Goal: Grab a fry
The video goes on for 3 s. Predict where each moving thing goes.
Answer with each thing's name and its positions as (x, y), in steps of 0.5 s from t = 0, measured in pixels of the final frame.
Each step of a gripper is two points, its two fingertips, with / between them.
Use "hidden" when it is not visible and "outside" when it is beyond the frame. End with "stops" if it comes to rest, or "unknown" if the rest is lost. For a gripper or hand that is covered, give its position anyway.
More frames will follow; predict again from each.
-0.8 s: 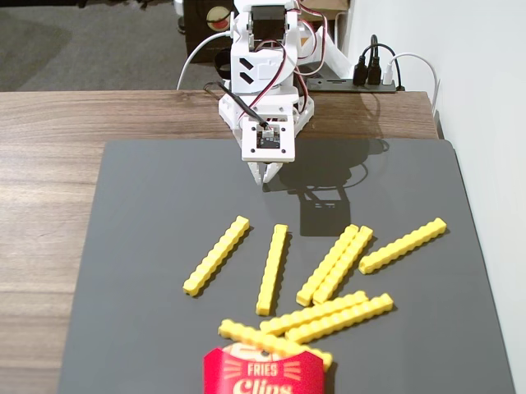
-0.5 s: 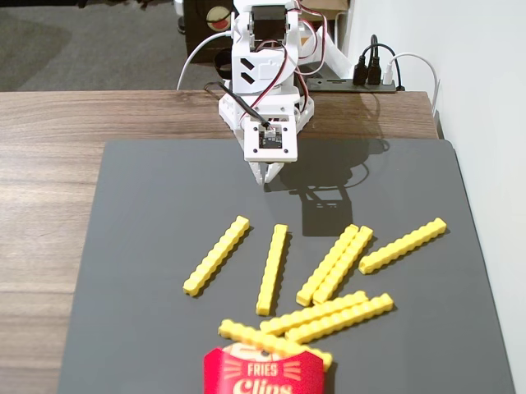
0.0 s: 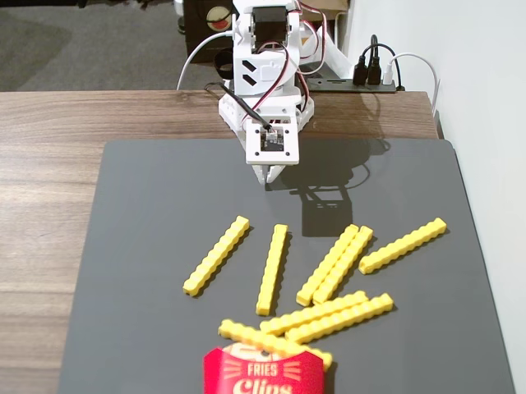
yellow crinkle fry: (272, 269) (272, 269) (272, 269) (272, 269) (270, 240) (267, 211) (265, 187)
gripper: (266, 183)/(266, 183) (265, 182)/(265, 182) (261, 228)/(290, 229) (269, 251)/(297, 252) (273, 252)/(279, 253) (265, 206)/(272, 206) (264, 177)/(270, 177)

